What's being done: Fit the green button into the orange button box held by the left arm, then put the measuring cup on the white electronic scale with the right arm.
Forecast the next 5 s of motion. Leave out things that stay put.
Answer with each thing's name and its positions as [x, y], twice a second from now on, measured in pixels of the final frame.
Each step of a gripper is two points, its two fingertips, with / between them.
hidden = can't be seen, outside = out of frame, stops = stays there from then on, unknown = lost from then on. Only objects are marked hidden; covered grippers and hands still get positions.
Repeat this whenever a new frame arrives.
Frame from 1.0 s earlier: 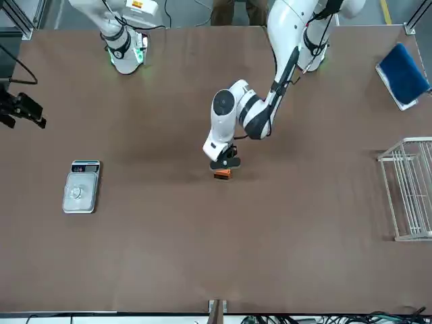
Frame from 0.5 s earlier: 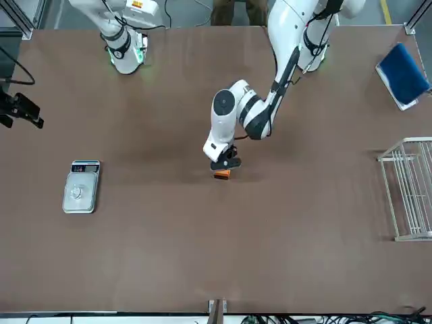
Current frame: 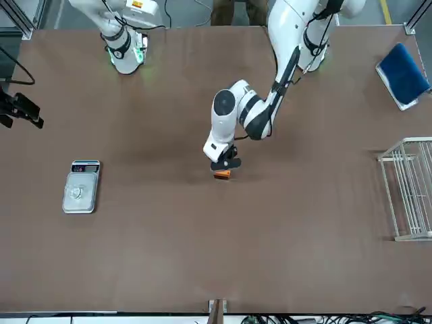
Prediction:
right gripper: [221, 159]/[225, 159] [221, 160]/[225, 160] [221, 160]/[225, 160] [221, 160]/[225, 160] [219, 160]/[228, 160] [216, 160]/[231, 160] [214, 161]/[234, 161] [235, 165]/[256, 164] [275, 171]/[297, 168] [336, 149]/[364, 146] [359, 137]/[389, 135]

